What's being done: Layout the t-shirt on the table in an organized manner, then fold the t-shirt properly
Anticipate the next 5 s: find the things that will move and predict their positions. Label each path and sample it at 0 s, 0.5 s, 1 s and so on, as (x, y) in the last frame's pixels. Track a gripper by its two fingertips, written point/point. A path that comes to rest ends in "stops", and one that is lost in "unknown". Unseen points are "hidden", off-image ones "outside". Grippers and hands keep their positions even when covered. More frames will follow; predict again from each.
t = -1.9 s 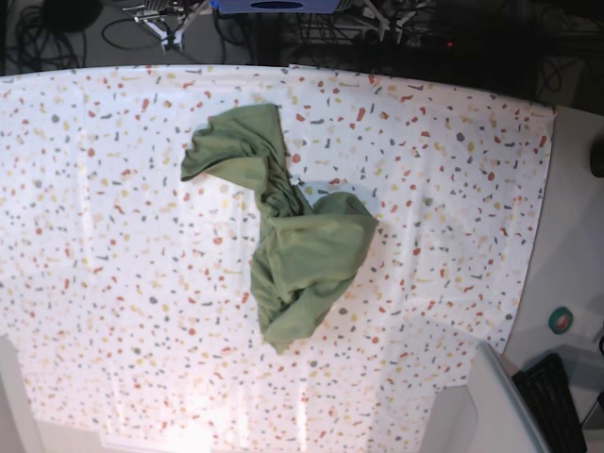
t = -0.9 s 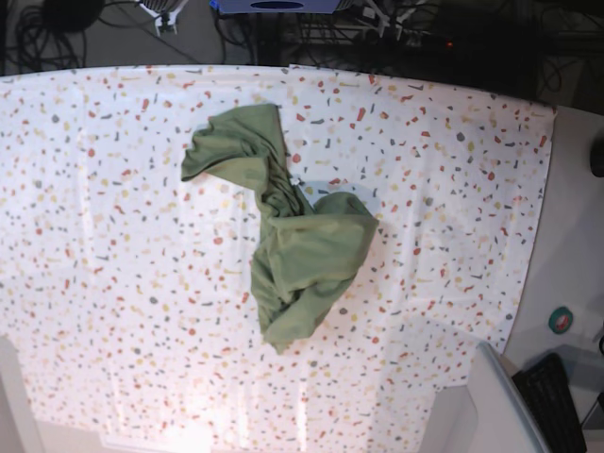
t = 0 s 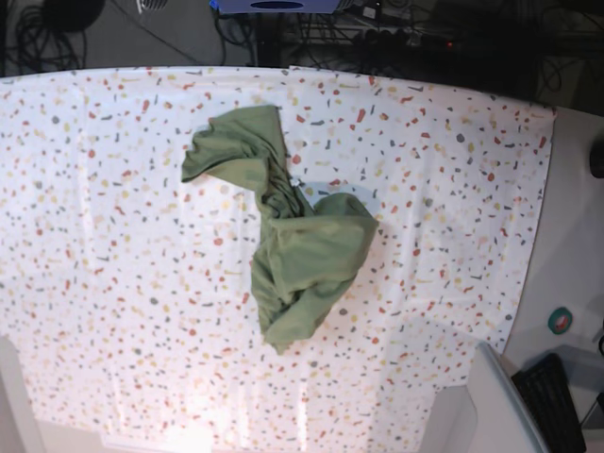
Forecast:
green t-shirt: (287, 228) (287, 228) (287, 228) (287, 228) (286, 228) (286, 229) (289, 229) (306, 221) (301, 217) (253, 285) (289, 287)
robot's left gripper: outside (418, 13)/(417, 13) (380, 126)/(379, 126) (367, 198)/(335, 201) (318, 211)/(292, 223) (326, 221)/(304, 235) (321, 237)/(311, 245) (368, 192)/(367, 193) (364, 198)/(362, 199) (347, 369)/(345, 370) (304, 414)/(302, 415)
robot's right gripper: outside (142, 41)/(141, 41) (140, 157)/(132, 158) (175, 161)/(140, 168) (170, 150)/(137, 157) (170, 162)/(137, 169) (173, 148)/(141, 154) (200, 164)/(170, 162) (206, 164)/(204, 164) (91, 302)/(90, 302) (32, 365)/(31, 365)

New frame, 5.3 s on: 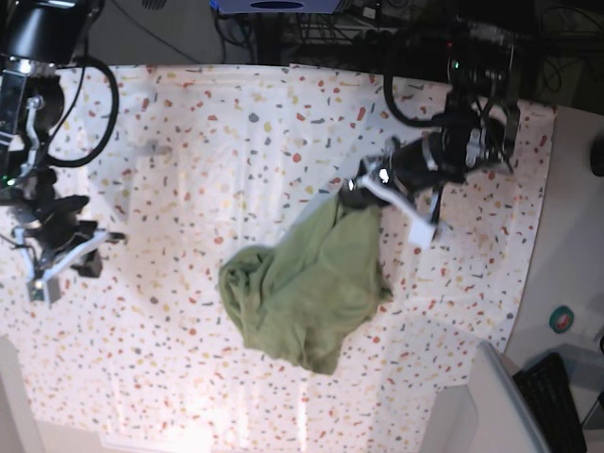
green t-shirt: (311, 288) (343, 192) (340, 193) (334, 198) (315, 212) (264, 284) (193, 386) (246, 274) (260, 231) (262, 222) (259, 219)
robot's left gripper: (348, 208)/(346, 209) (401, 104)/(400, 105) (401, 109)/(400, 109) (401, 110)/(400, 111) (399, 142)/(398, 142) (371, 376)/(369, 377) outside (333, 216)/(331, 217) (356, 153)/(354, 154) (388, 130)/(370, 134) (429, 200)/(410, 206)
robot's right gripper: (90, 284)/(89, 283) (260, 225)/(249, 229) (311, 171)/(284, 183) (286, 181)/(258, 188) (257, 180)/(255, 180) (140, 341)/(139, 341) (24, 445)/(23, 445) (113, 215)/(112, 215) (145, 162)/(119, 160) (114, 151)/(87, 150) (107, 201)/(81, 198)

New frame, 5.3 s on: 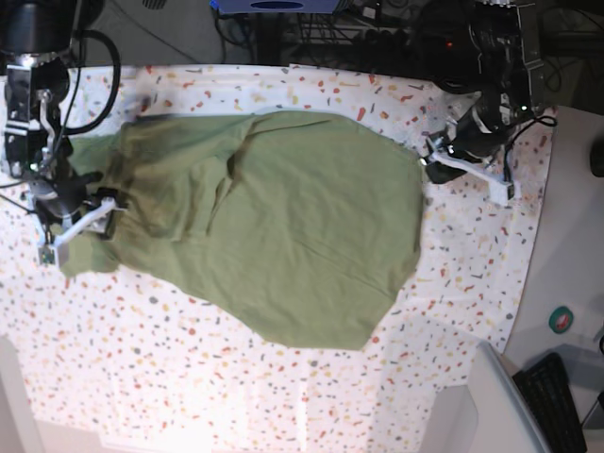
green t-shirt: (257, 217) (257, 217) (257, 217) (257, 217) (257, 217) (251, 221) (237, 207) (236, 203) (239, 216) (240, 224) (241, 229)
robot's left gripper: (451, 171)/(435, 179) (506, 149)/(491, 158) (506, 149)/(491, 158) (505, 148)/(490, 157) (504, 143)/(489, 152) (399, 210)/(380, 213) (312, 243)/(293, 242) (372, 230)/(353, 230) (363, 232)/(344, 232) (363, 273)/(345, 274) (471, 202)/(451, 211)
robot's right gripper: (106, 240)/(81, 235) (114, 233)/(95, 228) (119, 227)/(85, 221) (237, 183)/(199, 195) (243, 184)/(220, 192) (187, 163)/(186, 163) (137, 103)/(136, 103) (152, 138)/(136, 135) (73, 190)/(73, 190) (63, 265)/(63, 265) (148, 248)/(117, 245)

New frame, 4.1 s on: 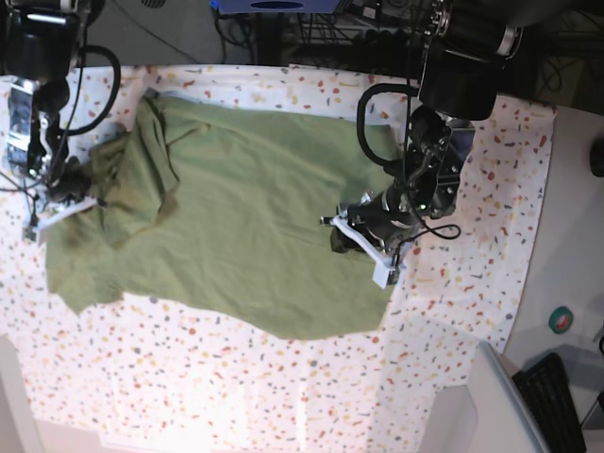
green t-shirt: (240, 219) (240, 225) (241, 231) (242, 234) (238, 231) (231, 223) (227, 220) (227, 220) (225, 219) (230, 228) (233, 228)
robot's left gripper: (359, 240)/(341, 241) (369, 274)/(351, 276) (482, 178)/(449, 190) (480, 155)/(446, 171) (480, 153)/(446, 168) (478, 155)/(444, 170) (436, 140)/(395, 144) (412, 132)/(374, 140) (412, 163)/(375, 174) (407, 186)/(406, 187) (427, 183)/(423, 184)
robot's right gripper: (71, 206)/(71, 206) (44, 274)/(44, 274) (151, 246)/(120, 242) (165, 244)/(135, 240) (108, 215)/(107, 215) (54, 142)/(53, 141) (74, 147)/(62, 132) (45, 162)/(30, 149) (91, 182)/(68, 176) (118, 177)/(109, 175) (119, 182)/(110, 180)

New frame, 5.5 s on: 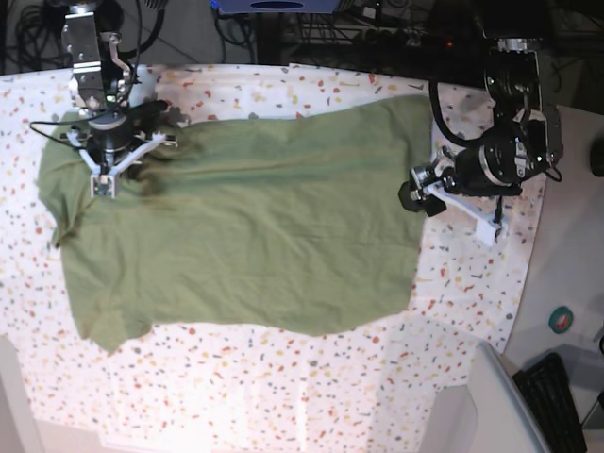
green t-shirt: (236, 221) (237, 218) (237, 218) (239, 217) (242, 218) (232, 238) (224, 282) (228, 287) stops
robot's left gripper: (439, 189)/(406, 203) (447, 128)/(416, 142) (440, 119)/(411, 134) (408, 114)/(407, 114) (424, 133)/(423, 134) (428, 182)/(427, 183) (406, 266)/(404, 267) (410, 238)/(409, 239) (411, 236)/(410, 236) (412, 234)/(411, 234) (418, 228)/(417, 228)
robot's right gripper: (132, 179)/(122, 178) (132, 187)/(121, 187) (132, 182)/(122, 181) (61, 177)/(36, 167) (78, 196)/(53, 190) (136, 200)/(136, 200) (118, 282)/(118, 282) (72, 245)/(71, 245) (55, 209)/(55, 209) (100, 155)/(100, 155) (54, 171)/(49, 167)

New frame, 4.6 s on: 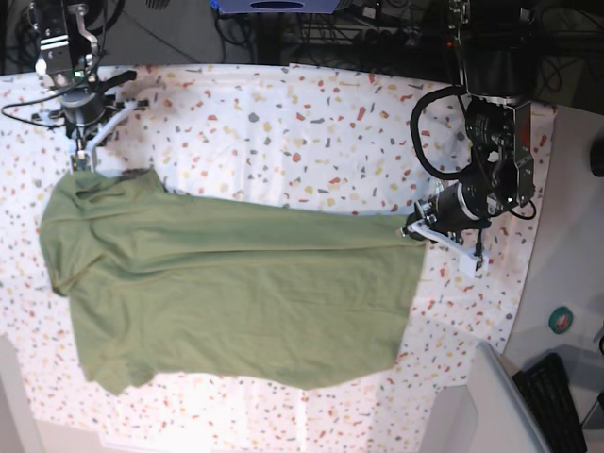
robot's left gripper: (414, 233)/(413, 234) (417, 225)/(415, 225) (418, 226)/(417, 227) (418, 225)/(416, 226) (418, 225)/(416, 226) (418, 224)/(416, 225) (418, 224)/(416, 225) (417, 224)/(416, 225) (417, 224)/(416, 224) (417, 218)/(416, 219) (416, 219)/(415, 219)
robot's right gripper: (99, 150)/(99, 150) (62, 176)/(57, 173) (89, 217)/(65, 209) (88, 201)/(80, 198) (87, 180)/(86, 180) (91, 145)/(91, 144) (96, 192)/(74, 188) (87, 187)/(87, 187) (89, 139)/(89, 139) (71, 200)/(52, 183) (74, 200)/(65, 179)

